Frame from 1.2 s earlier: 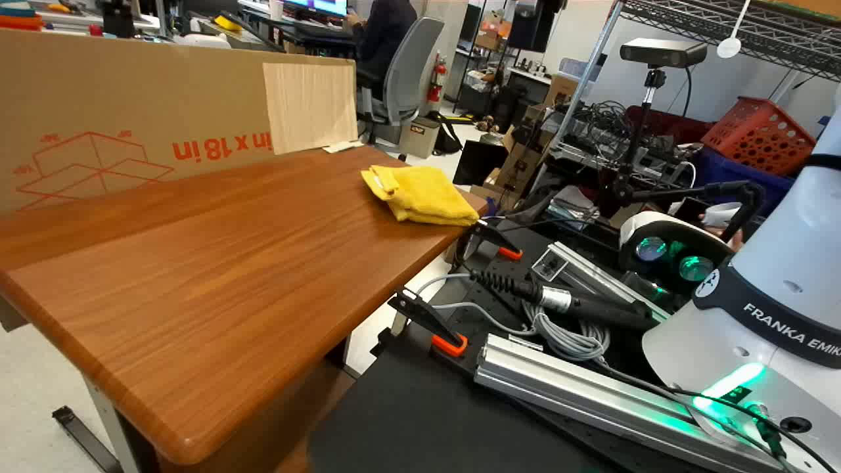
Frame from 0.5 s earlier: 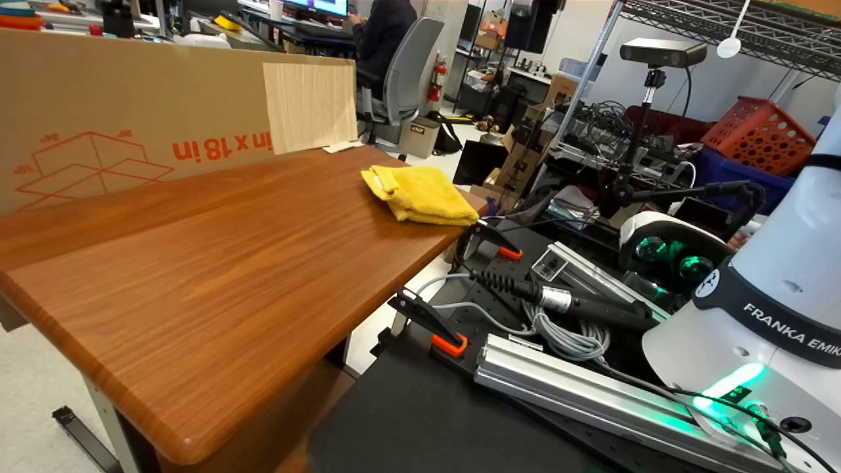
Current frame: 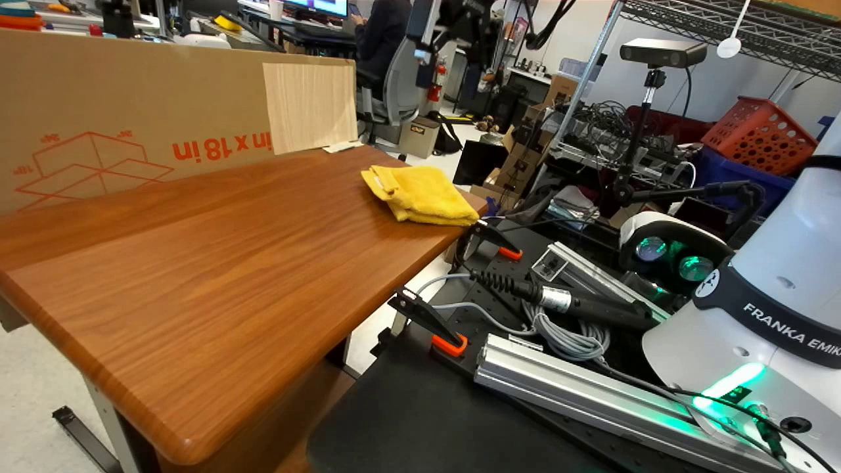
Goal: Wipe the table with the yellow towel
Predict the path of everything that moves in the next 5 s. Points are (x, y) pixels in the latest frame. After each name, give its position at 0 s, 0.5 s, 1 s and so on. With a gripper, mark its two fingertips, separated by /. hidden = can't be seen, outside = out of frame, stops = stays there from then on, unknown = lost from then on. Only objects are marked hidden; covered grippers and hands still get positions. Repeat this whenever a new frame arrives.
yellow towel: (420, 194) (420, 194) (420, 194) (420, 194) (415, 194) (368, 202) (334, 219) (319, 246) (317, 265) (306, 242) (295, 218)
gripper: (466, 98)/(426, 89) (453, 141)/(413, 137) (450, 149)/(409, 145) (438, 195)/(397, 194) (428, 211)/(387, 209) (386, 216)/(340, 220) (357, 233)/(307, 246) (344, 256)/(290, 278) (345, 271)/(289, 299) (320, 253)/(254, 274) (316, 219)/(251, 224)

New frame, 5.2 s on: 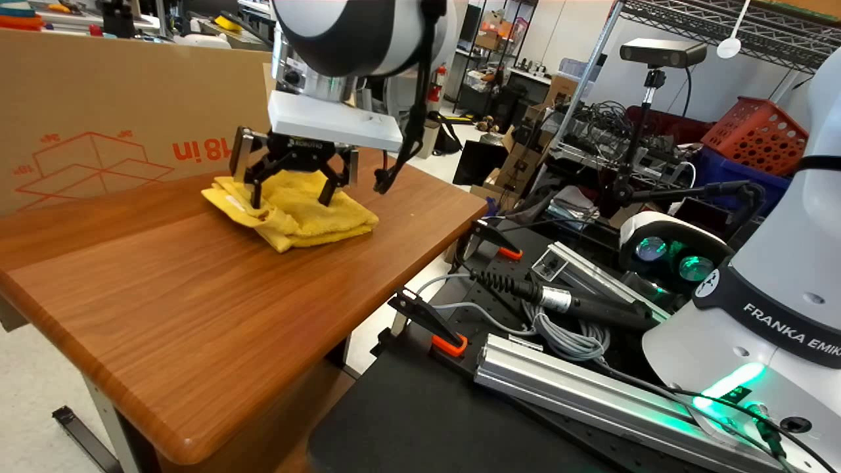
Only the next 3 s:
yellow towel: (290, 209) (312, 187) (359, 181) (373, 182) (348, 202) (304, 231) (260, 260)
gripper: (320, 205)/(258, 205) (338, 189)/(283, 182) (379, 195)/(333, 188) (396, 192)/(353, 184) (388, 218)/(341, 218) (348, 248)/(290, 257) (276, 242)/(188, 246)

